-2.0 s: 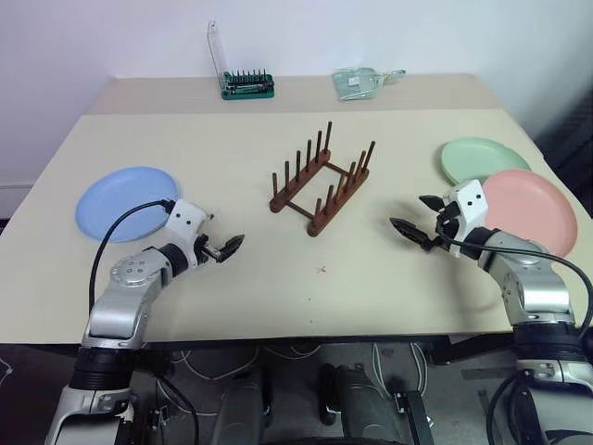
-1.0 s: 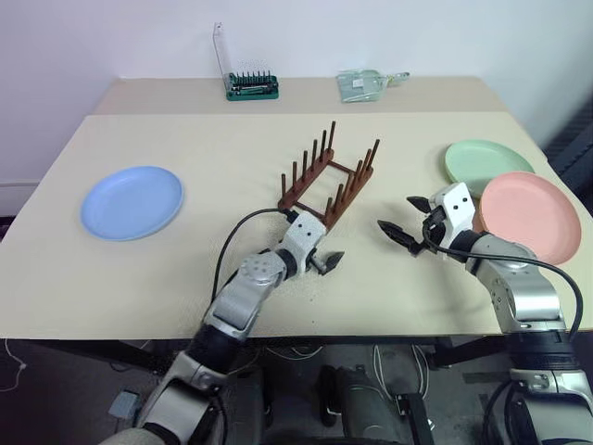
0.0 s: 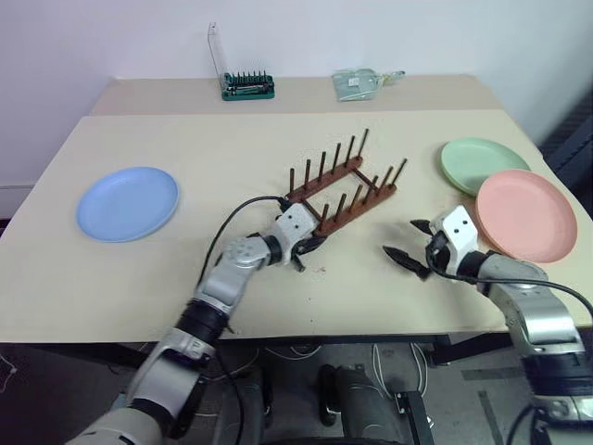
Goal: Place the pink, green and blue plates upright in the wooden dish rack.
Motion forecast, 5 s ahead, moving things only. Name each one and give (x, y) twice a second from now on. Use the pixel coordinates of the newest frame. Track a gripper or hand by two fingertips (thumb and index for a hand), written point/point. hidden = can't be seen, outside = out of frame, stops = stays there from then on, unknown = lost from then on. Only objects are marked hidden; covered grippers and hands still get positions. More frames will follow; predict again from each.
wooden dish rack: (344, 187) (355, 199) (355, 194) (349, 181) (347, 172) stops
pink plate: (526, 215) (526, 215) (525, 215) (522, 214) (522, 214) (524, 214) (525, 212) (459, 117) (414, 72) (411, 101) (408, 129)
left gripper: (327, 237)/(308, 215) (321, 242)/(305, 210) (315, 231)/(304, 208) (315, 210)/(306, 199) (309, 197)/(304, 192) (362, 269)/(361, 264) (366, 270)/(364, 265) (357, 260)/(355, 256) (349, 252)/(347, 248) stops
right gripper: (383, 246)/(410, 221) (386, 254)/(413, 228) (390, 238)/(406, 221) (385, 213)/(394, 204) (382, 202)/(388, 196) (453, 221)/(482, 205) (483, 220)/(488, 210) (439, 121)/(443, 114) (414, 59)/(417, 55) (424, 68)/(426, 62) (434, 76)/(435, 69)

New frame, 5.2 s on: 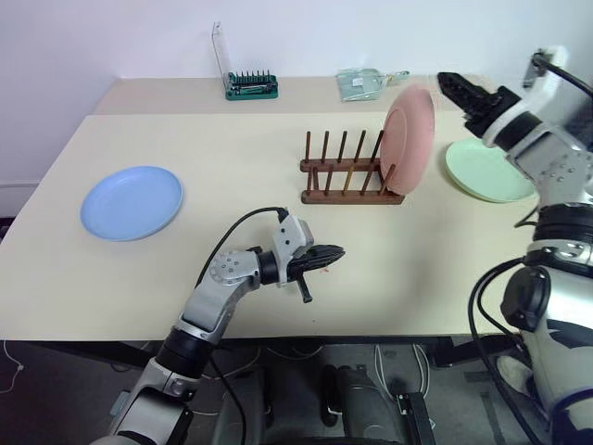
green plate: (491, 170) (487, 168) (483, 165) (499, 168) (511, 172) (511, 173) (516, 174) (529, 177) (529, 177) (527, 177) (525, 184)
right gripper: (438, 80)/(439, 72) (466, 126)/(469, 115) (465, 188)/(473, 175) (466, 177)/(478, 166) (473, 179)/(490, 166) (485, 191)/(497, 178) (488, 192)/(496, 181) (495, 197)/(503, 185) (495, 194)/(507, 181) (488, 198)/(498, 186) (481, 209)/(495, 194)

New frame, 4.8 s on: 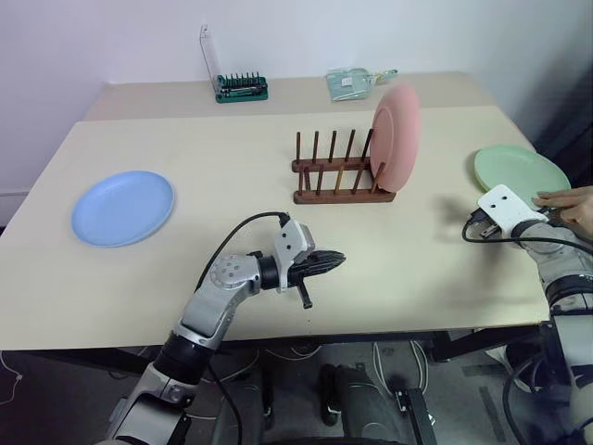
green plate: (522, 177) (519, 192) (511, 198) (490, 163) (422, 80) (348, 33) (351, 74) (354, 114) (356, 138) stops
blue plate: (127, 206) (127, 206) (127, 206) (127, 206) (127, 206) (127, 206) (127, 206) (127, 206) (130, 204) (144, 195) (158, 186)
left gripper: (346, 259)/(344, 255) (346, 257)/(344, 253) (345, 258)/(343, 254) (336, 251)/(334, 247) (315, 234)/(312, 230) (294, 217)/(291, 213) (299, 216)/(297, 212) (305, 215)/(302, 211) (282, 187)/(271, 177) (212, 197)/(203, 189) (141, 207)/(136, 201)
right gripper: (483, 209)/(495, 195) (482, 207)/(496, 192) (485, 203)/(496, 189) (466, 162)/(471, 156) (412, 72)/(417, 69) (351, 0)/(356, 0) (353, 22)/(361, 20) (355, 44)/(366, 41) (351, 56)/(387, 37) (315, 102)/(343, 70) (279, 148)/(299, 104)
human hand: (533, 200)/(538, 194) (546, 216)/(545, 209) (554, 220)/(557, 214) outside outside outside outside outside outside outside outside

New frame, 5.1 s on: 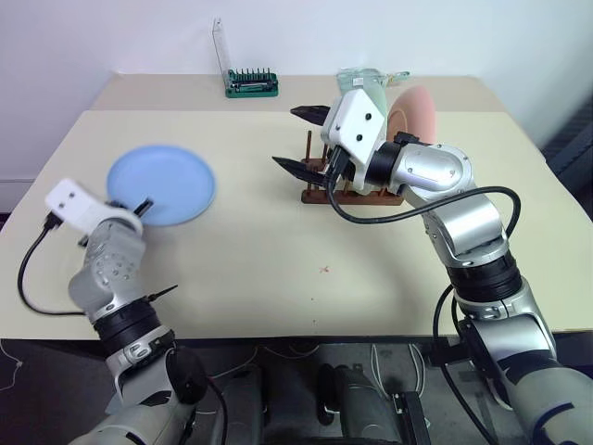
blue plate: (161, 184) (244, 102) (267, 92) (269, 57) (289, 61) (312, 99) (318, 99) (323, 99) (317, 125) (311, 136) (311, 136)
left gripper: (127, 210)/(122, 203) (190, 111)/(193, 118) (184, 68)/(194, 91) (200, 131)/(188, 136) (254, 202)/(227, 183) (293, 227)/(271, 200) (296, 229)/(273, 202) (298, 231)/(275, 203) (299, 231)/(276, 203) (279, 207)/(252, 182) (237, 214)/(208, 193)
right gripper: (271, 157)/(290, 110) (265, 167)/(267, 117) (265, 151)/(262, 127) (260, 66)/(262, 63) (276, 44)/(282, 44) (303, 82)/(309, 80) (308, 81)/(314, 78) (313, 80)/(319, 77) (306, 86)/(335, 89) (317, 58)/(368, 39) (387, 142)/(429, 114)

